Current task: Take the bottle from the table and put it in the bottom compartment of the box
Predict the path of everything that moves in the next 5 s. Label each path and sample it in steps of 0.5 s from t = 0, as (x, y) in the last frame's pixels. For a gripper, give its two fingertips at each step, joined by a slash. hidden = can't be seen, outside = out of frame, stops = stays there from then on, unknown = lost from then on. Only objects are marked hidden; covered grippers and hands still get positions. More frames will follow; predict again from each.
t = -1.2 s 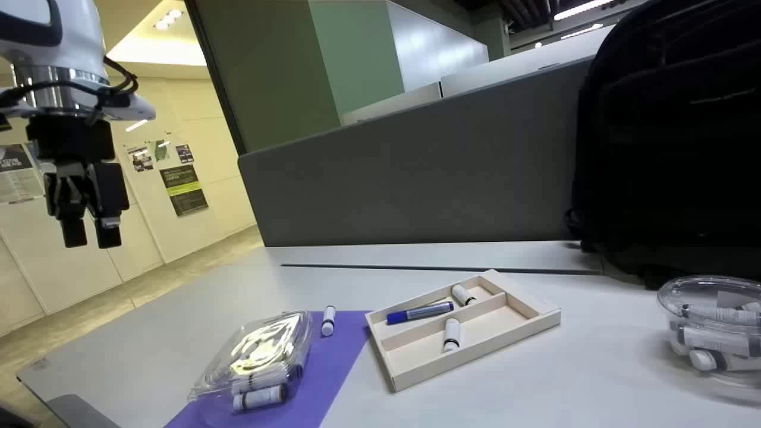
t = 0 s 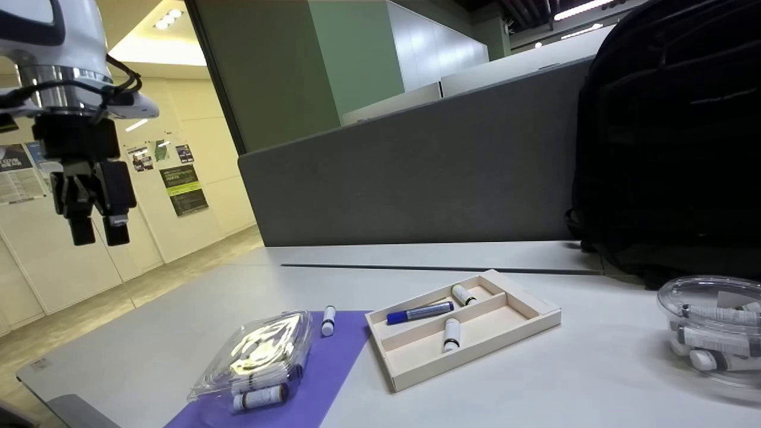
small white bottle with dark band: (328, 320) (328, 320) (328, 320) (328, 320) (328, 320) (328, 320) (328, 320) (328, 320) (329, 311) (334, 285) (353, 254)
gripper: (119, 242)/(86, 242) (227, 210)/(196, 214) (293, 216)/(265, 218) (303, 218)/(274, 221) (343, 239)/(309, 246) (350, 282)/(315, 289) (348, 302)/(313, 308) (343, 312)/(316, 315) (336, 315)/(325, 317) (341, 283)/(331, 284) (359, 247)/(349, 247)

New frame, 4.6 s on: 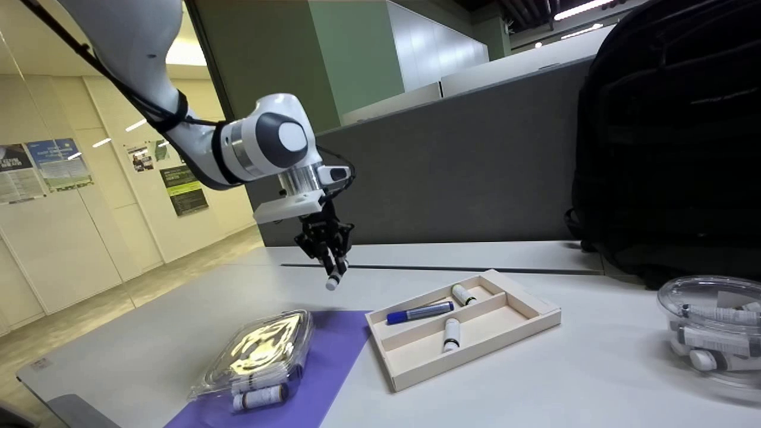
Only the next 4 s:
small white bottle with dark band: (337, 275) (358, 249) (374, 256) (389, 266) (406, 281) (425, 308) (429, 334) (431, 342) (431, 343)
gripper: (343, 272)/(333, 273) (364, 246)/(355, 245) (387, 259)/(380, 256) (408, 270)/(401, 267) (409, 277)/(402, 273) (433, 308)/(424, 304) (440, 335)/(430, 332) (441, 332)/(413, 329) (430, 301)/(393, 297)

